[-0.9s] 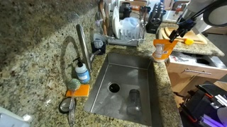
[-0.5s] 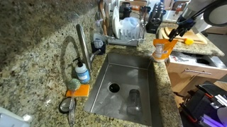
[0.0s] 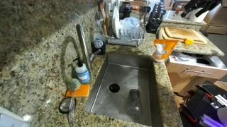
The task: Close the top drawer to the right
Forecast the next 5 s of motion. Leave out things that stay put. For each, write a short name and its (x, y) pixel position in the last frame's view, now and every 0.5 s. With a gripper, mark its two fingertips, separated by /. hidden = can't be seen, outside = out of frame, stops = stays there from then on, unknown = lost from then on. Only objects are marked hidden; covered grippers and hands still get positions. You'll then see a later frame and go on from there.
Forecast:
wooden drawer with metal handle: (196, 65) (196, 65) (196, 65) (196, 65) (196, 65) (196, 65) (194, 62) (193, 60) (191, 58) (190, 55) (189, 54)
black two-finger gripper: (182, 17)/(197, 16) (211, 29)/(225, 30) (209, 44)/(224, 45) (204, 58)/(222, 60) (200, 71)/(219, 73) (194, 70)/(211, 74) (195, 68)/(209, 73) (194, 65)/(207, 70) (193, 62)/(205, 67) (193, 59)/(204, 64) (192, 60)/(203, 65)

